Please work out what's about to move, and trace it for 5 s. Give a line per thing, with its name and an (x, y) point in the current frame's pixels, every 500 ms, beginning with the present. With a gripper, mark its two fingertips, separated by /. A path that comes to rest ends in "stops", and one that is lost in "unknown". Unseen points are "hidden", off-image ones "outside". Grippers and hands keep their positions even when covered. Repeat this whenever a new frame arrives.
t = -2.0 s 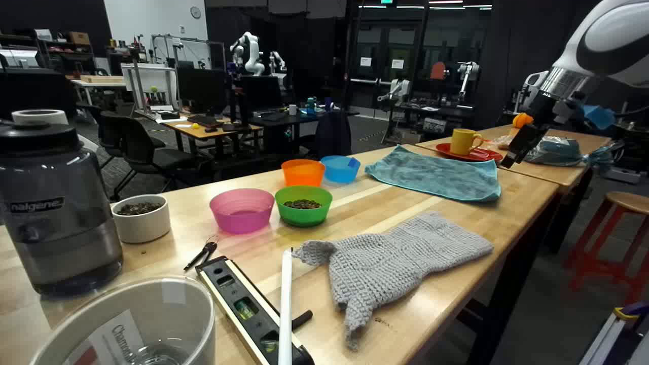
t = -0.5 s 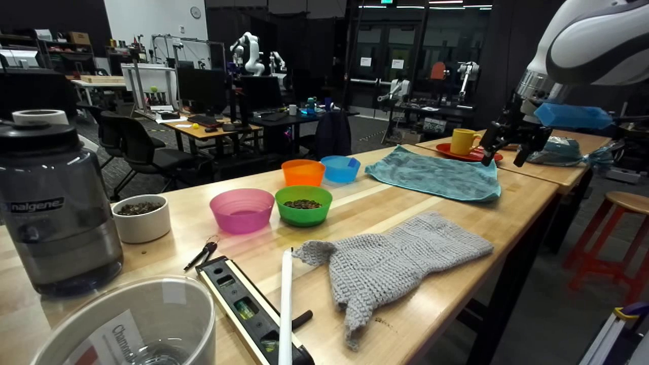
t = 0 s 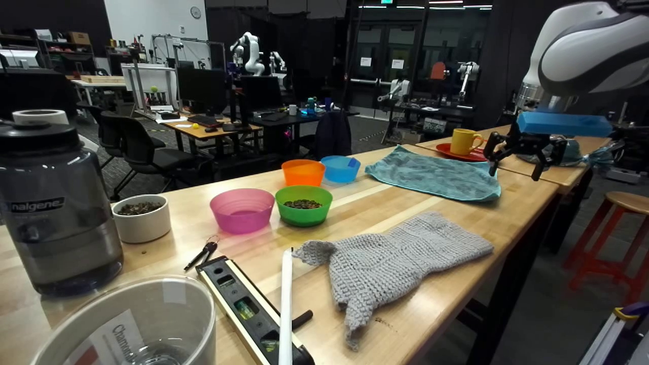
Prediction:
gripper: (531, 180)/(492, 176) (533, 186)/(493, 178) (521, 194)/(484, 182) (517, 202)/(480, 189) (513, 205)/(481, 194) (496, 205)/(484, 201) (493, 203)/(493, 203) (509, 202)/(508, 201) (513, 187)/(513, 186) (498, 163)/(498, 163) (477, 144)/(477, 144)

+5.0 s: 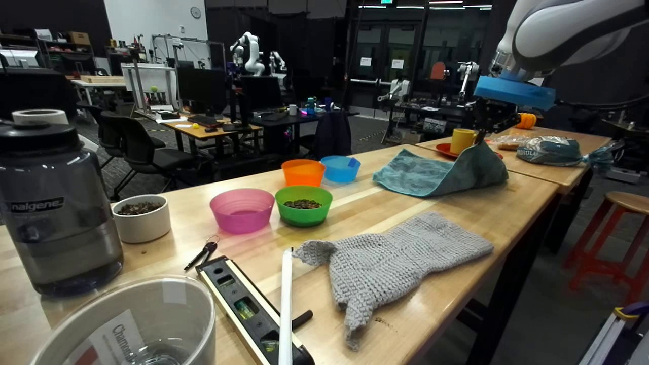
teal towel: (444, 171) (441, 167) (437, 163) (434, 159) (430, 156) (429, 155) (429, 160) (428, 166) stops
gripper: (477, 144)/(477, 144) (457, 133)/(456, 133) (441, 127)/(440, 127) (430, 120)/(429, 120) (422, 117)/(421, 117) (420, 116)/(419, 116) (424, 117)/(411, 114) (431, 114)/(407, 109) (437, 119)/(411, 115) (456, 126)/(430, 126) (490, 135)/(464, 136)

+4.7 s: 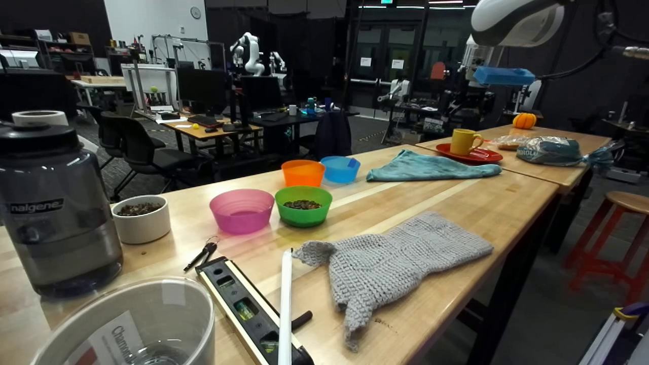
gripper: (472, 130)/(445, 131) (502, 139)/(476, 139) (509, 142)/(483, 142) (509, 142)/(483, 142) (510, 144)/(483, 144) (508, 145)/(482, 145) (513, 151)/(487, 152) (518, 154)/(491, 155) stops

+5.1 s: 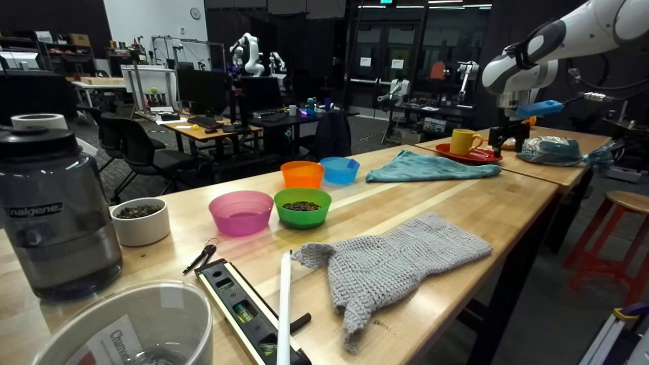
gripper: (517, 152)/(498, 157) (519, 152)/(508, 158) (520, 154)/(500, 156) (514, 159)/(487, 157) (508, 163)/(481, 156) (503, 161)/(481, 151) (517, 160)/(495, 150) (524, 160)/(497, 152) (517, 169)/(489, 162) (511, 169)/(485, 161) (507, 172)/(487, 166)

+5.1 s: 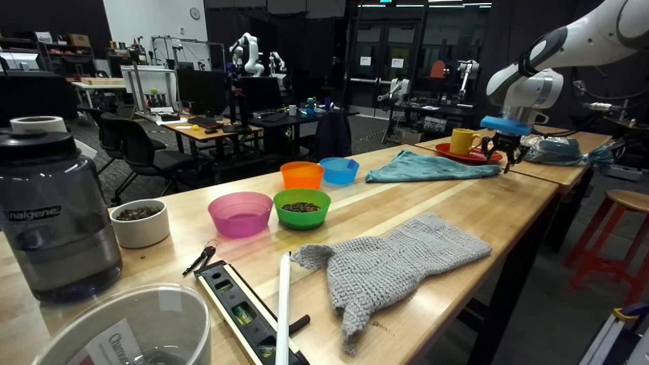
teal towel: (428, 168) (428, 168) (432, 168) (439, 168) (446, 168) (452, 168) (448, 168) (445, 168) (440, 168) (436, 168) (431, 169)
gripper: (506, 172)/(487, 166) (497, 171)/(494, 170) (506, 169)/(505, 169) (522, 159)/(522, 159) (520, 153)/(520, 153) (509, 149)/(508, 149) (493, 148)/(492, 148) (476, 151)/(475, 150) (458, 153)/(458, 153) (444, 151)/(444, 151) (431, 152)/(430, 152)

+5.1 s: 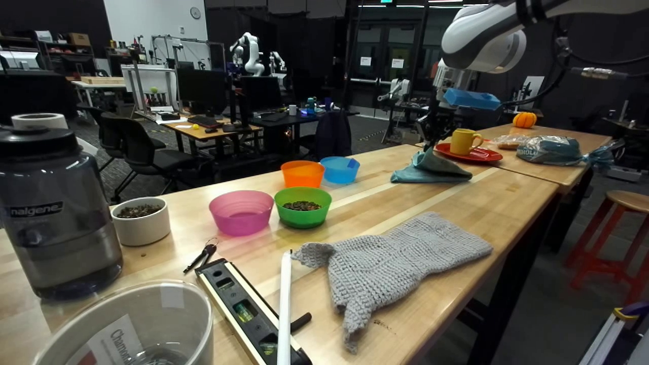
gripper: (427, 153)/(427, 153) (416, 158)/(415, 158) (406, 166)/(406, 167) (402, 171)/(400, 172) (407, 169)/(393, 171) (420, 154)/(397, 156) (437, 147)/(415, 149) (450, 147)/(430, 150) (445, 145)/(429, 152) stops

